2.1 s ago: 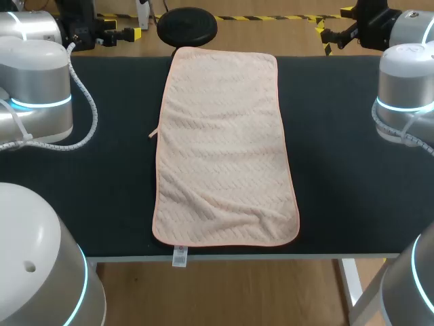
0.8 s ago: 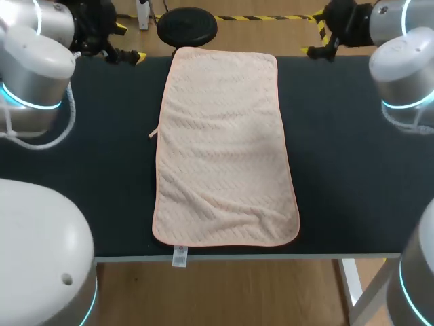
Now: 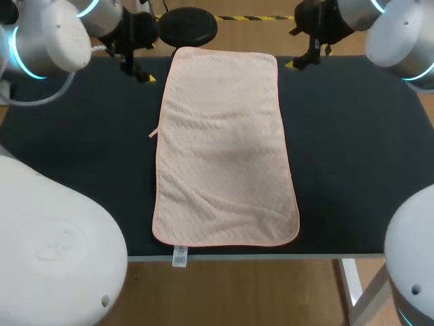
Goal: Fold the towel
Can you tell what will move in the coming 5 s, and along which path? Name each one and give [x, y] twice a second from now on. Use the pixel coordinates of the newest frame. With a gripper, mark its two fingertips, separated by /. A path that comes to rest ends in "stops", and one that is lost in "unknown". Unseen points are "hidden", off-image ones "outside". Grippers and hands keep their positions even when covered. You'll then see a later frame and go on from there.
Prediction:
pink towel: [224, 149] [224, 149] [224, 149] [224, 149] [224, 149] [224, 149] [224, 149] [224, 149] [224, 149] [224, 149] [225, 134]
robot's left gripper: [153, 49]/[154, 78] [164, 69]/[162, 95] [171, 85]/[170, 109] [175, 93]/[174, 116] [175, 94]/[175, 117] [177, 102]/[176, 124] [175, 107]/[174, 129] [178, 110]/[176, 131] [178, 112]/[176, 133] [178, 119]/[177, 124] [178, 111]/[178, 112]
robot's right gripper: [287, 67]/[289, 38] [281, 89]/[281, 61] [278, 106]/[277, 80] [276, 115]/[274, 90] [275, 116]/[273, 92] [271, 123]/[269, 99] [269, 128]/[268, 105] [270, 135]/[269, 112] [271, 134]/[269, 115] [270, 125]/[270, 122] [270, 112]/[270, 112]

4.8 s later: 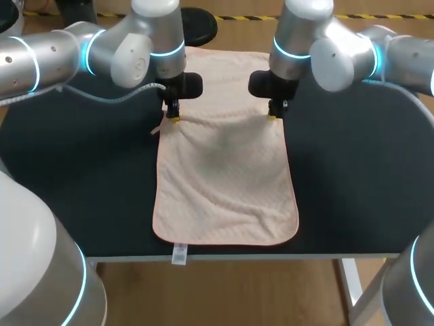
pink towel: [224, 149] [225, 116] [226, 83] [227, 49] [230, 35] [232, 69] [232, 84] [232, 99] [232, 109] stops
robot's left gripper: [178, 119]/[178, 120] [177, 92]/[177, 93] [170, 22]/[170, 23] outside outside [180, 29]/[180, 29] [177, 74]/[177, 75] [184, 86]/[185, 87] [185, 84]/[185, 85] [185, 77]/[186, 84] [176, 65]/[174, 86]
robot's right gripper: [270, 120]/[270, 120] [273, 95]/[273, 95] [280, 26]/[280, 26] outside outside [291, 24]/[291, 23] [294, 71]/[294, 70] [286, 84]/[286, 84] [281, 84]/[281, 84] [279, 81]/[281, 75] [278, 88]/[284, 62]

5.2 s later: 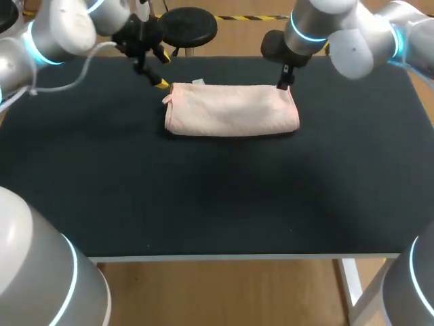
robot's left gripper: [169, 64]/[168, 86] [152, 71]/[149, 93] [146, 74]/[142, 96] stops
robot's right gripper: [279, 88]/[285, 62] [281, 89]/[287, 63] [280, 89]/[284, 61] [283, 89]/[286, 61] [277, 84]/[288, 57] [279, 79]/[300, 63] [281, 90]/[305, 88] [278, 99]/[300, 102] [275, 103]/[297, 108] [272, 106]/[292, 113] [265, 105]/[285, 112]

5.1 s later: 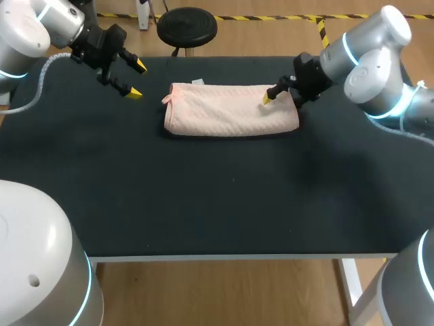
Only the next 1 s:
pink towel: [231, 110] [227, 109] [220, 106]
robot's right gripper: [263, 104]/[283, 110] [266, 99]/[273, 100] [241, 84]/[242, 84]

